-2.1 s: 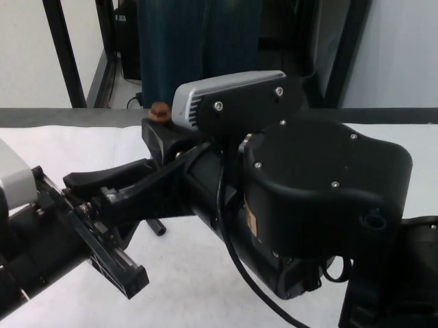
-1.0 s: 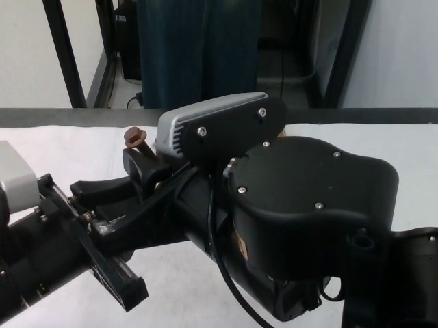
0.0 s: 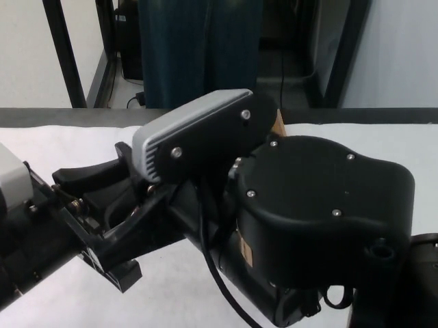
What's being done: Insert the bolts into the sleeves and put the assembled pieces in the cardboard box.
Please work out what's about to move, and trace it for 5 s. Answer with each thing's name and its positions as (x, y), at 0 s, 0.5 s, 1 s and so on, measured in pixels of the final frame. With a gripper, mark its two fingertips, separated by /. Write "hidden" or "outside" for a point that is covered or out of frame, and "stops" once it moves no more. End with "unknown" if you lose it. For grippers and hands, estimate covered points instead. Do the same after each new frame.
black sleeve: hidden (79, 177) (68, 205) hidden hidden hidden hidden hidden hidden hidden hidden
robot's left gripper: (132, 166)/(147, 178) (86, 172)/(102, 177) (54, 216)/(70, 217) (74, 230)/(88, 229) (58, 247)/(72, 243) (59, 243)/(72, 240) (59, 241)/(72, 238) (59, 241)/(72, 238) (59, 241)/(72, 238) (60, 221)/(74, 220) (59, 210)/(72, 210)
robot's right gripper: (124, 153)/(159, 135) (195, 111)/(225, 95) (248, 145)/(270, 133) (207, 172)/(226, 162) (153, 164)/(171, 158) (122, 200)/(142, 195) (124, 215)/(143, 207) (132, 218)/(150, 209) (138, 208)/(150, 201) (139, 181)/(151, 171) (204, 265)/(210, 250)

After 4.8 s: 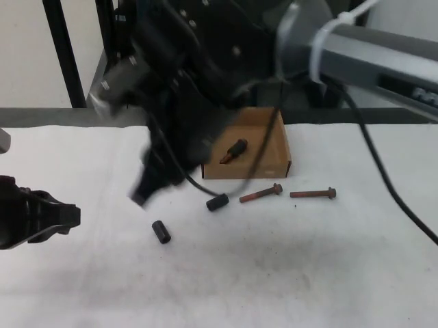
rusty bolt: hidden (259, 308) (242, 300) (240, 295) stops
robot's left gripper: (61, 218)/(74, 217) (57, 207)/(71, 206) (56, 203)/(70, 203) (56, 203)/(69, 203) (56, 203)/(69, 203) (56, 204)/(69, 202) (56, 195)/(69, 193) (56, 189)/(69, 186) stops
robot's right gripper: (163, 192)/(173, 179) (266, 317)/(262, 300) (238, 284)/(238, 284) (248, 231)/(242, 220) (200, 197)/(207, 188) (169, 242)/(195, 238) (226, 267)/(250, 270) (220, 265)/(243, 273) (229, 254)/(250, 265) (233, 289)/(252, 304) (244, 293)/(263, 308)

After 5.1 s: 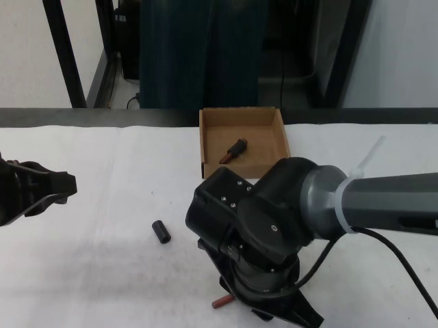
rusty bolt: (239, 293) (227, 280) (225, 279) (225, 279) (225, 279) (225, 279) (214, 258) (201, 233) (217, 143) (230, 75) (192, 90)
black sleeve: hidden hidden hidden hidden hidden hidden hidden hidden (123, 146) (138, 169) (156, 186)
robot's left gripper: (56, 188)/(69, 186) (56, 188)/(69, 186) (56, 188)/(69, 186) (56, 188)/(69, 186) (56, 185)/(69, 183) (56, 185)/(69, 183) (56, 185)/(69, 183) (56, 185)/(69, 183) (121, 154)/(135, 159) (142, 173)/(156, 182) (145, 181)/(160, 190)
robot's right gripper: (250, 298)/(269, 312) (245, 298)/(263, 313) (231, 244)/(247, 260) (225, 248)/(241, 263) (219, 261)/(235, 277) (226, 268)/(242, 282) (233, 279)/(240, 284) (215, 274)/(222, 280) (218, 139)/(227, 140) (231, 49)/(241, 51) (185, 95)/(195, 93)

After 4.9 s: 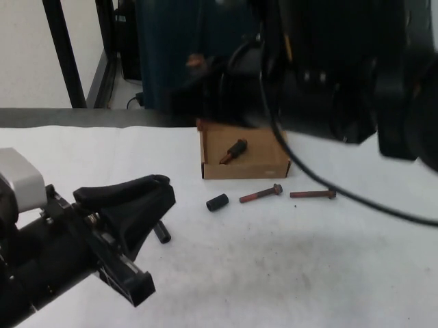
rusty bolt: (198, 92) (166, 86) (151, 118) (145, 118) (144, 118) (143, 118) (143, 118) (143, 113) (142, 113) (141, 125) (140, 142)
black sleeve: (159, 187) (143, 182) hidden hidden (137, 171) (131, 167) (124, 161) (129, 164) (136, 169) (139, 169) hidden
robot's left gripper: (152, 186)/(166, 195) (135, 181)/(150, 188) (134, 180)/(149, 187) (137, 172)/(152, 179) (138, 168)/(152, 177) (136, 167)/(151, 176) (110, 155)/(125, 163) (120, 162)/(134, 169) (130, 169)/(143, 176) stops
robot's right gripper: (190, 88)/(199, 86) (157, 81)/(167, 79) (145, 106)/(155, 104) (138, 108)/(148, 105) (138, 108)/(148, 105) (138, 108)/(148, 105) (138, 108)/(148, 105) (137, 105)/(147, 102) (136, 104)/(147, 100) (133, 117)/(143, 114) (127, 147)/(137, 144)

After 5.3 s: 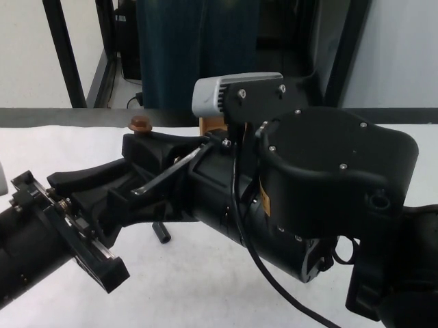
rusty bolt: (140, 152) (139, 155) (140, 160) (138, 177) (135, 186) (134, 179) (152, 152) (201, 95) (222, 120) (235, 142) (223, 147)
black sleeve: hidden hidden hidden hidden (137, 176) (136, 168) (154, 141) (203, 85) hidden hidden (224, 143)
assembled bolt and sleeve: hidden hidden hidden hidden hidden hidden (234, 151) (234, 151) (234, 151) (234, 152) (240, 159)
robot's left gripper: (130, 166)/(144, 175) (130, 166)/(144, 175) (132, 170)/(146, 180) (129, 172)/(143, 183) (124, 168)/(138, 178) (116, 160)/(131, 169) (151, 131)/(165, 134) (198, 88)/(211, 88) (228, 113)/(239, 113) (236, 141)/(247, 142) (232, 130)/(255, 134)
robot's right gripper: (126, 149)/(137, 147) (126, 149)/(137, 147) (99, 166)/(143, 151) (90, 188)/(152, 160) (94, 183)/(159, 145) (127, 81)/(204, 54) (193, 22)/outside outside (413, 14)/outside (413, 19)/outside (409, 34)/outside

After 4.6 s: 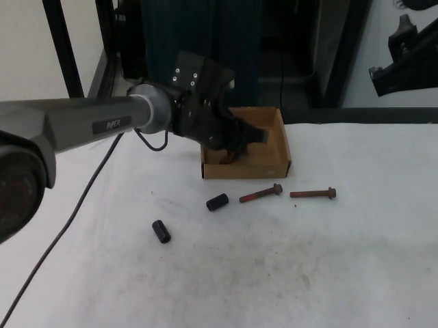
rusty bolt: (235, 146) (220, 148) (227, 148) (231, 150) (231, 150) hidden hidden hidden (231, 150) stops
black sleeve: hidden (224, 143) (231, 144) (235, 148) (235, 148) hidden hidden hidden hidden hidden hidden
assembled bolt and sleeve: (234, 152) (242, 161) (242, 161) (242, 161) (242, 161) hidden hidden hidden hidden hidden hidden
robot's left gripper: (237, 140)/(247, 141) (235, 123)/(257, 127) (262, 59)/(277, 70) (190, 161)/(197, 168) (199, 187)/(203, 203) (256, 169)/(264, 185) (255, 189)/(262, 205) (261, 175)/(267, 192) (268, 175)/(274, 191) (268, 189)/(276, 204) (270, 198)/(273, 205)
robot's right gripper: (411, 28)/outside (404, 36)/outside (390, 88)/outside outside outside (407, 102)/outside outside outside outside stops

